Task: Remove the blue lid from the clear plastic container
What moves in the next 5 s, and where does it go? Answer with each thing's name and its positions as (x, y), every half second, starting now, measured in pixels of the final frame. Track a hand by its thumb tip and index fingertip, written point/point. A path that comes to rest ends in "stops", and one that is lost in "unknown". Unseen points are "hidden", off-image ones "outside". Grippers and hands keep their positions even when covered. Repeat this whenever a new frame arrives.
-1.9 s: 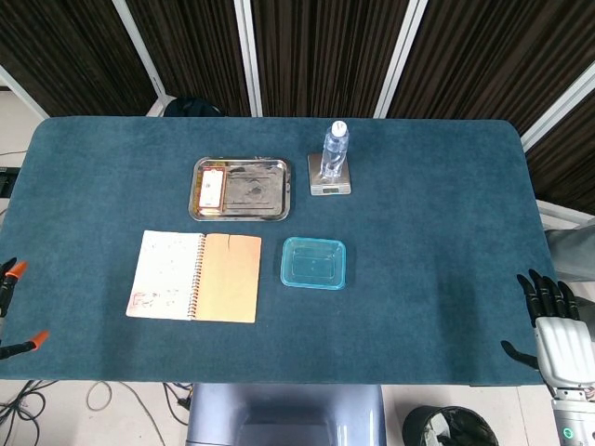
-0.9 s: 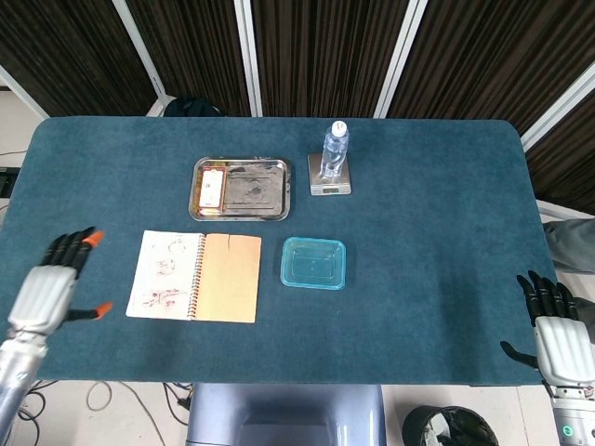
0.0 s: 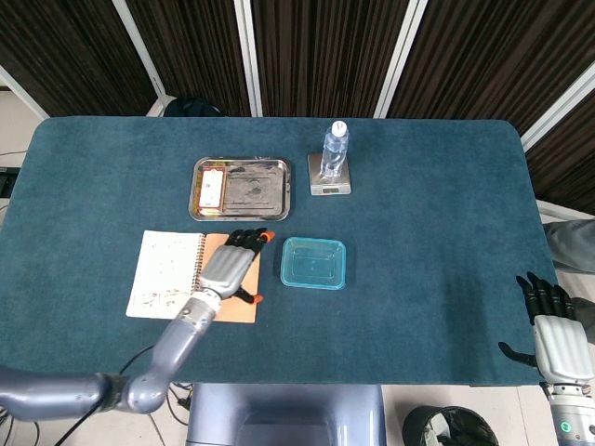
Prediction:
blue plastic lid: (313, 263) (313, 263) (313, 263) (319, 264) (326, 268) (317, 280) (316, 290) (320, 299) (328, 307) stops
clear plastic container: (313, 264) (313, 264) (313, 264) (319, 265) (326, 269) (317, 281) (316, 291) (320, 300) (328, 308) stops
left robot hand: (261, 297)/(273, 233) (287, 292)/(298, 230) (302, 293)/(312, 233) (316, 290)/(327, 232) (317, 292)/(337, 238) (302, 302)/(330, 251) (300, 311)/(329, 262) (303, 320)/(333, 271) (311, 327)/(342, 279) (315, 328)/(344, 278) (317, 329)/(345, 278)
right robot hand: (499, 343)/(517, 276) (498, 343)/(517, 276) (498, 343)/(517, 276) (498, 343)/(517, 276) (496, 344)/(513, 277) (480, 343)/(489, 276) (438, 344)/(441, 277) (395, 345)/(393, 279) (372, 343)/(373, 278) (357, 347)/(359, 282) (348, 343)/(354, 279)

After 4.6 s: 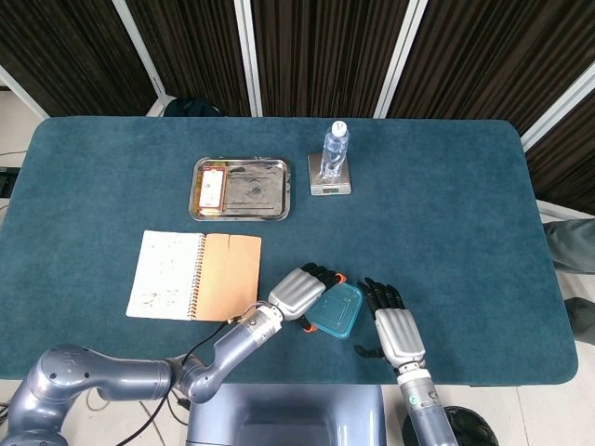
right robot hand: (355, 347)/(358, 282) (347, 343)/(353, 278) (343, 340)/(354, 275) (341, 337)/(356, 272) (340, 334)/(358, 268) (342, 333)/(358, 267) (343, 331)/(359, 265) (343, 328)/(361, 263) (348, 326)/(366, 258) (354, 327)/(365, 265) (354, 328)/(358, 280)

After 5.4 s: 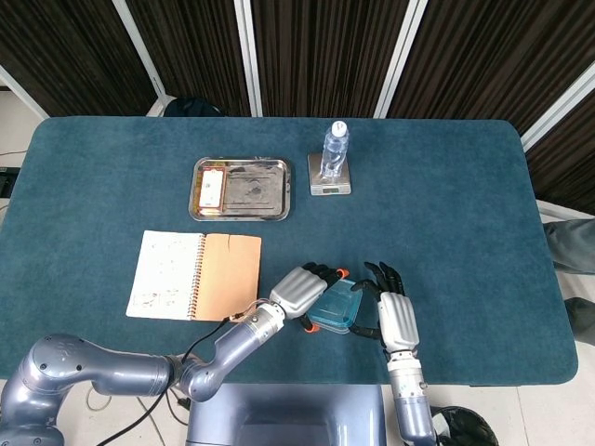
blue plastic lid: (332, 301) (330, 300) (330, 298) (331, 293) (336, 281) (344, 266) (376, 252) (391, 251) (400, 252) stops
clear plastic container: (330, 308) (329, 308) (327, 309) (324, 310) (321, 312) stops
left robot hand: (317, 328)/(348, 272) (316, 329)/(348, 273) (310, 329)/(344, 274) (305, 326)/(339, 272) (304, 314)/(337, 256) (307, 298)/(337, 234) (281, 287)/(306, 219) (241, 288)/(262, 217) (195, 293)/(211, 222) (134, 313)/(137, 241) (65, 338)/(52, 268)
right robot hand: (350, 328)/(351, 289) (352, 318)/(350, 293) (355, 312)/(352, 296) (356, 310)/(353, 296) (364, 295)/(363, 281) (377, 271)/(379, 256) (407, 258)/(409, 245) (421, 260)/(429, 231) (433, 271)/(447, 223) (455, 307)/(470, 245) (492, 345)/(498, 280)

